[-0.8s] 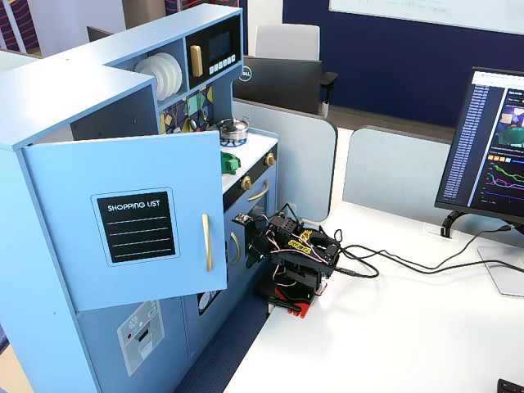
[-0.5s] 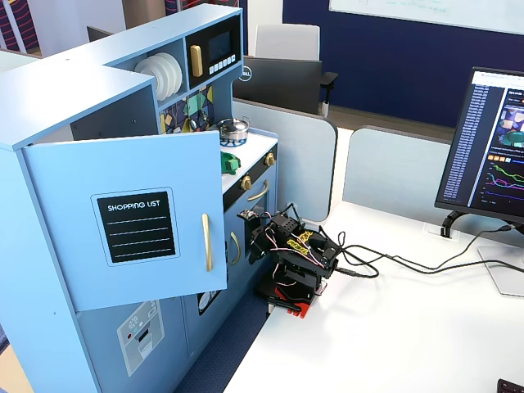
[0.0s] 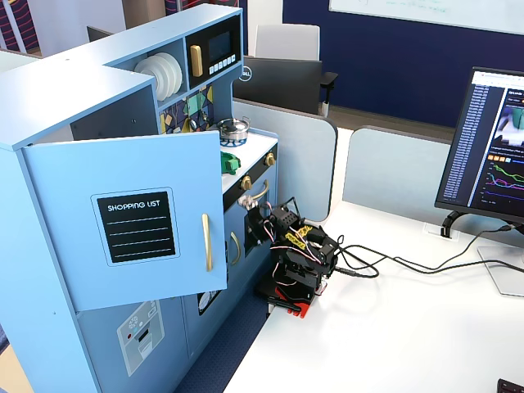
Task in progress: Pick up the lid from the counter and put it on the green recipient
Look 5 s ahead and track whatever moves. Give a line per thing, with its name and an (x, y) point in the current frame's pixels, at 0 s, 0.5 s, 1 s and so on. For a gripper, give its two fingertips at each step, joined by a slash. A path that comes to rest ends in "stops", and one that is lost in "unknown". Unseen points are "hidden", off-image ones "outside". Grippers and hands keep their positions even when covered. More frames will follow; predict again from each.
green toy pan: (217, 158) (217, 158) (217, 158) (216, 157) (216, 156) (214, 153) (209, 140) (194, 129) (181, 135) hidden hidden
black robot gripper: (246, 256)/(248, 253) (242, 196)/(244, 193) (236, 171)/(242, 167) (230, 170)/(240, 164) (224, 169)/(238, 161) (224, 163)/(233, 158) (221, 147)/(227, 143) (209, 135)/(214, 130) (200, 145)/(204, 140) (199, 154)/(204, 149) (198, 157)/(204, 152)

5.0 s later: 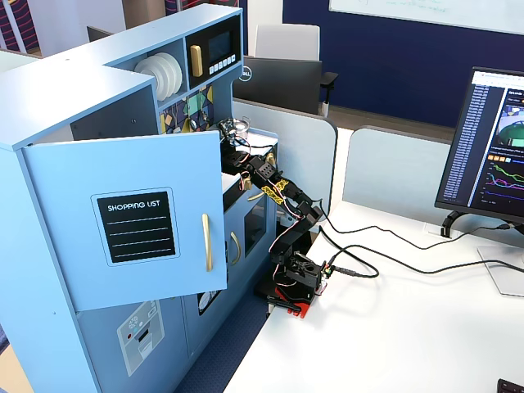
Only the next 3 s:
black robot gripper: (198, 157)/(204, 152) (196, 158)/(207, 149) (197, 158)/(208, 149) (215, 197)/(223, 191) (233, 237)/(238, 233) (245, 262)/(247, 260) (246, 266)/(249, 264)

